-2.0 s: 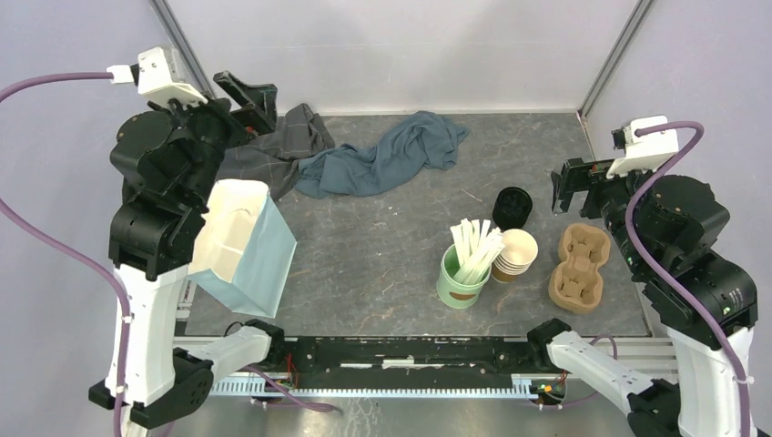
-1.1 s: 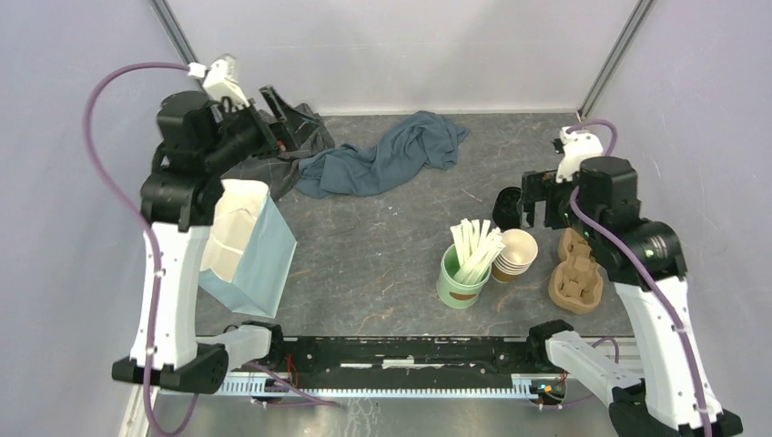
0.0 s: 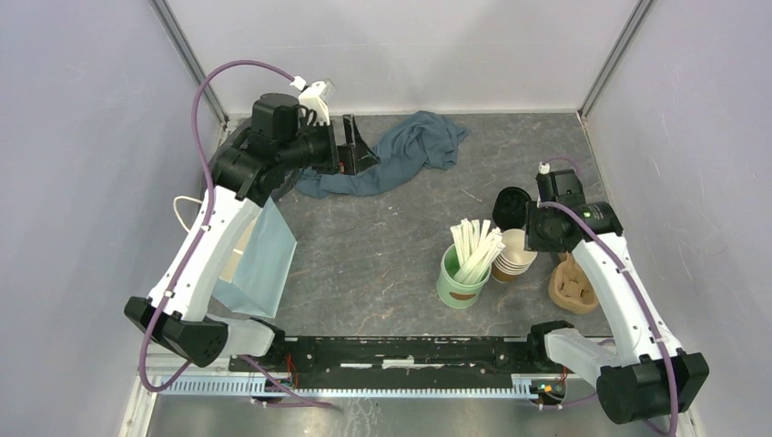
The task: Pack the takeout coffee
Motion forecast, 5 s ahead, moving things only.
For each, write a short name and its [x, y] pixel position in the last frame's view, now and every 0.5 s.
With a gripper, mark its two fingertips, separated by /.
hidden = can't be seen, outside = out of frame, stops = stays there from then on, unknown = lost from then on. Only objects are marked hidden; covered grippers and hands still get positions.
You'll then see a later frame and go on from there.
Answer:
brown paper cup: [516, 252] [516, 252] [518, 252] [523, 249] [526, 243] [535, 215] [545, 203] [539, 210] [527, 218] [485, 184] [424, 210]
stack of paper cups: [514, 257] [514, 257] [516, 258] [522, 256] [526, 252] [534, 252] stops
green holder with white straws: [467, 266] [467, 266] [467, 266] [467, 266] [467, 266] [467, 266] [467, 266] [472, 268] [489, 274] stops
robot's left gripper: [349, 158]/[378, 160] [348, 160]/[378, 162] [348, 158]/[378, 161] [350, 157]/[379, 160] [350, 157]/[380, 160] [353, 160]/[382, 163] [391, 252]/[418, 257] [402, 271]/[428, 269] [433, 281]/[459, 280] [387, 241]/[415, 238] [329, 189]/[363, 192]
robot's right gripper: [528, 247]/[541, 248] [533, 251]/[537, 252] [538, 251]/[538, 251] [546, 248]/[546, 248] [547, 240]/[547, 240] [560, 213]/[560, 213] [570, 200]/[570, 200] [566, 205]/[566, 205] [554, 212]/[554, 212] [511, 176]/[511, 176] [431, 199]/[431, 199]

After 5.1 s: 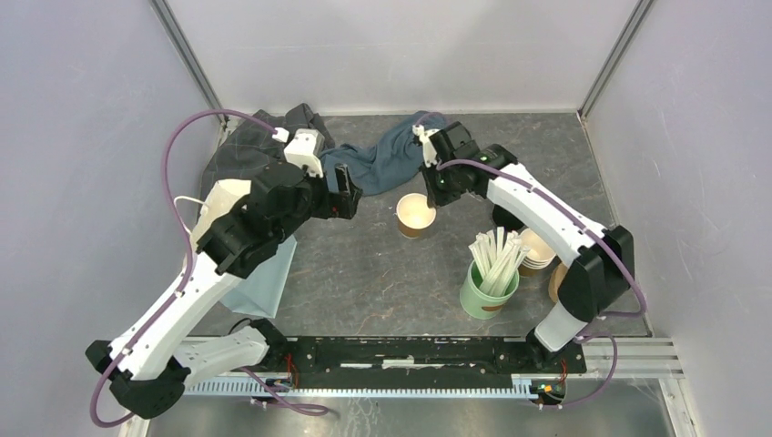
brown paper cup: [415, 215] [414, 226] [419, 234] stops
black cup lid: [514, 203] hidden hidden [514, 203] [514, 203] [514, 203] [514, 202] [515, 198] [502, 180] [461, 163] [429, 172]
robot's left gripper: [325, 185]/[360, 189] [329, 175]/[365, 183] [336, 173]/[372, 183] [343, 161]/[379, 171] [357, 159]/[392, 171] [359, 161]/[394, 170] [359, 161]/[394, 170] [359, 162]/[394, 171] [367, 161]/[401, 170] [403, 158]/[433, 159] [400, 174]/[417, 174]
robot's right gripper: [430, 203]/[430, 203] [430, 215]/[430, 215] [429, 221]/[435, 218] [518, 172]/[540, 173] [532, 203]/[549, 205] [526, 199]/[538, 199] [527, 199]/[533, 199] [529, 199]/[531, 199] [534, 187]/[535, 187] [464, 155]/[465, 154] [444, 169]/[445, 169]

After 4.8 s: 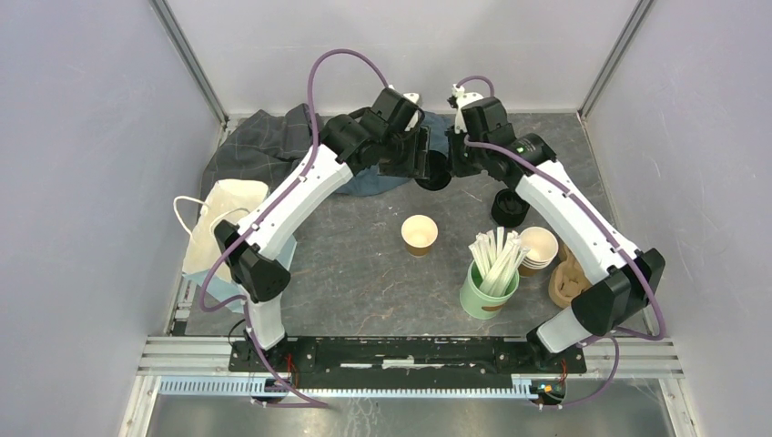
black cup lid: [433, 170] [423, 175] [414, 173] [411, 143] [411, 144] [410, 145] [410, 147] [410, 150] [421, 161] [424, 191] [420, 223]
robot's left gripper: [404, 172]/[426, 173] [400, 174]/[410, 174] [398, 174]/[398, 174] [408, 150]/[408, 150] [407, 146]/[407, 146] [410, 146]/[410, 146] [414, 151]/[414, 151] [414, 155]/[413, 155] [398, 159]/[399, 154] [361, 175]/[377, 167] [360, 191]/[378, 183]
robot's right gripper: [449, 166]/[450, 165] [441, 170]/[442, 170] [427, 170]/[450, 164] [430, 164]/[437, 157] [424, 148]/[413, 157] [415, 145]/[403, 162] [411, 144]/[403, 164] [411, 147]/[402, 166] [416, 153]/[411, 170] [426, 194]/[445, 197] [413, 229]/[438, 220]

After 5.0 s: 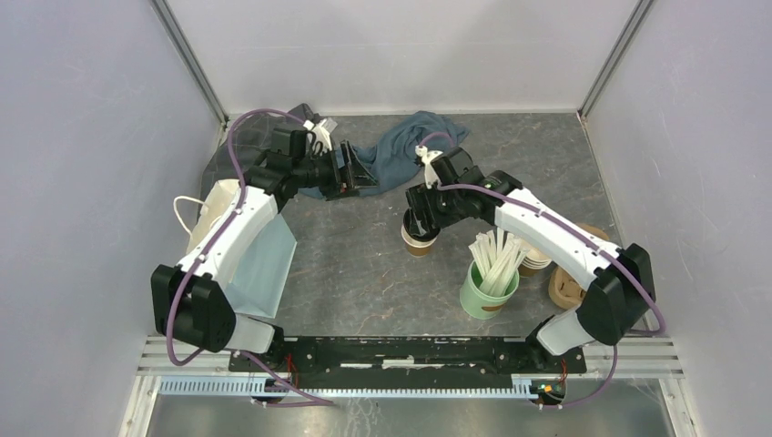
robot's left gripper: [360, 192]/[378, 184] [359, 198]/[378, 189] [358, 200]/[378, 191] [357, 200]/[378, 191] [356, 201]/[377, 193] [356, 201]/[377, 192] [357, 200]/[378, 192] [393, 227]/[402, 224] stops
robot's right gripper: [413, 230]/[438, 220] [411, 231]/[435, 216] [412, 234]/[435, 219] [411, 236]/[435, 220] [412, 239]/[435, 224] [411, 239]/[435, 223] [407, 230]/[435, 211] [444, 231]/[460, 230] [437, 223]/[443, 223] stops

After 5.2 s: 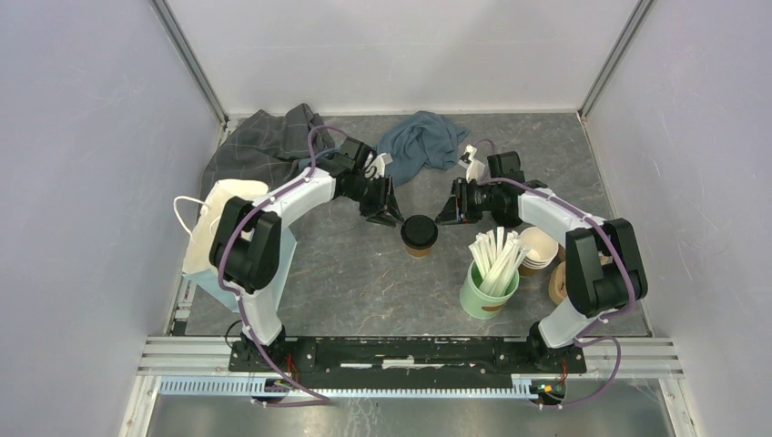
robot's right gripper: [435, 221]/[441, 222] [435, 222]/[441, 223] [435, 222]/[443, 223] [436, 226]/[442, 227] [435, 230]/[441, 230] [436, 230]/[442, 230] [433, 217]/[443, 218] [429, 232]/[444, 234] [426, 243]/[436, 243] stops

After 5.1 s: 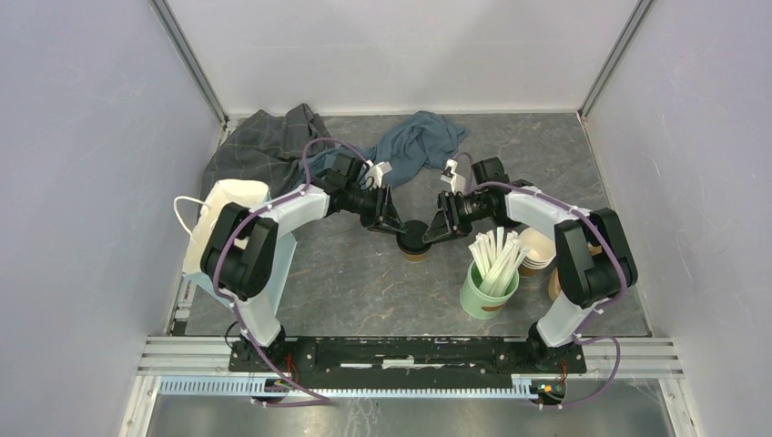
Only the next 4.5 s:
brown paper cup: [414, 241] [410, 243] [410, 243] [410, 244] [410, 245] [409, 246] [408, 246] [403, 249] [398, 257] [392, 262]
black cup lid: [414, 237] [410, 238] [410, 238] [410, 239] [410, 240] [409, 241] [408, 241] [403, 245] [398, 254] [392, 258]
robot's left gripper: [399, 234]/[405, 232] [390, 243]/[405, 238] [381, 237]/[391, 233] [384, 242]/[393, 238] [387, 244]/[394, 241] [387, 247]/[392, 245] [382, 244]/[391, 241] [380, 228]/[396, 223] [394, 233]/[403, 230] [380, 233]/[399, 228]
robot's right gripper: [425, 241]/[433, 242] [419, 223]/[432, 224] [429, 225]/[439, 226] [426, 232]/[434, 234] [426, 233]/[431, 234] [427, 236]/[431, 237] [422, 222]/[429, 223] [425, 238]/[439, 239] [419, 247]/[428, 247] [416, 242]/[429, 242]

